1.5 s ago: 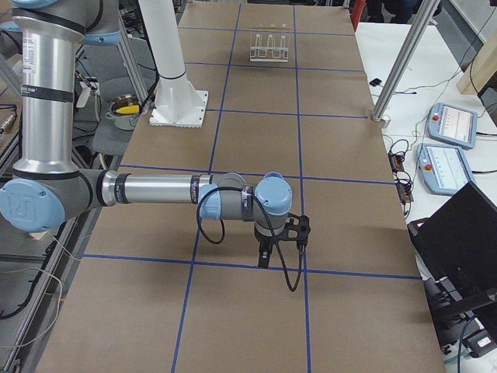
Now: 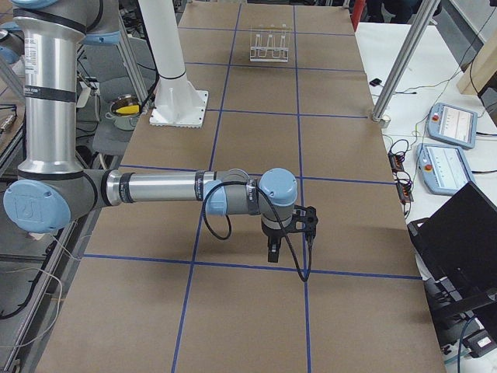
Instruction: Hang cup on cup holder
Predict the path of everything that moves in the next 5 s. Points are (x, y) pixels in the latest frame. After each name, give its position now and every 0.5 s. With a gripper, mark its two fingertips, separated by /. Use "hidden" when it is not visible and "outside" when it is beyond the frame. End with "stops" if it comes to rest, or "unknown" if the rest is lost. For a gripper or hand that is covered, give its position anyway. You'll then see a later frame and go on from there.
light blue cup: hidden hidden (272, 190) (272, 190) (272, 190) (272, 187) (274, 180) (275, 172) hidden hidden hidden
left gripper: (273, 262)/(274, 255) (280, 241)/(280, 234) (287, 220)/(287, 213) (286, 211)/(286, 204) (283, 206)/(283, 199) (282, 200)/(281, 193) (284, 191)/(282, 185) (285, 183)/(282, 177) (290, 149)/(287, 144) (293, 111)/(290, 107) (281, 85)/(279, 84)

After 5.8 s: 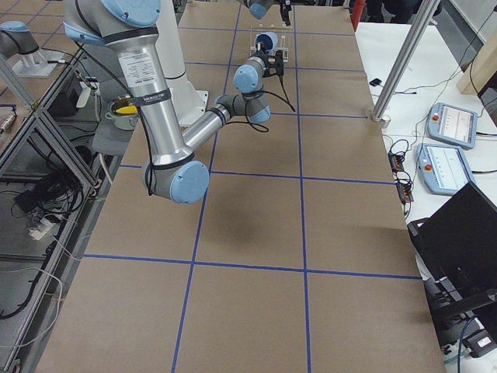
light blue cup: (266, 41) (262, 36) (258, 30) (257, 29) (257, 28) (256, 27) (254, 26) (262, 24) (270, 23) (280, 21) (296, 17)
left gripper: (262, 44)/(259, 47) (257, 40)/(255, 42) (252, 36)/(250, 38) (252, 36)/(249, 38) (251, 35)/(248, 37) (251, 35)/(248, 36) (252, 31)/(246, 33) (260, 43)/(254, 45) (269, 56)/(262, 58) (281, 75)/(274, 77) (315, 135)/(310, 133)
right gripper: (288, 25)/(285, 22) (279, 25)/(273, 21) (270, 26)/(262, 21) (269, 24)/(261, 20) (267, 23)/(260, 18) (266, 21)/(259, 17) (263, 20)/(257, 16) (270, 16)/(263, 14) (278, 13)/(269, 11) (286, 10)/(277, 8) (302, 6)/(294, 4)

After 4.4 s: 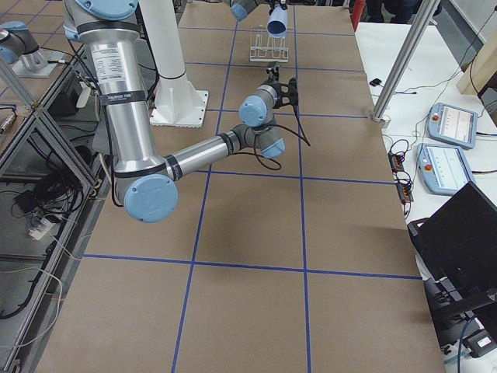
light blue cup: (277, 22) (294, 17) (310, 13) (306, 11) (300, 15) (294, 22) (288, 29) (284, 33) (282, 39) (281, 46) (282, 46)
left gripper: (276, 67)/(269, 69) (310, 127)/(305, 125) (341, 184)/(339, 180) (327, 208)/(332, 205) (318, 214)/(324, 210) (310, 210)/(317, 207) (304, 207)/(311, 203) (303, 206)/(311, 203) (303, 204)/(311, 201) (303, 201)/(311, 199) (299, 212)/(306, 209)
right gripper: (284, 10)/(274, 9) (300, 7)/(291, 5) (314, 4)/(307, 2) (311, 4)/(306, 1) (306, 10)/(302, 6) (300, 18)/(297, 14) (295, 26)/(292, 22) (291, 30)/(288, 26) (288, 33)/(286, 29) (287, 34)/(285, 30) outside

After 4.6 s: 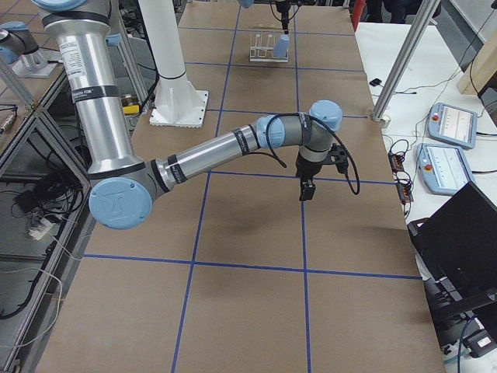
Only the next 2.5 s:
left gripper: (303, 200)/(311, 198) (298, 213)/(305, 210) (294, 226)/(299, 222) (287, 240)/(291, 235) (271, 254)/(275, 248) (260, 264)/(264, 258)

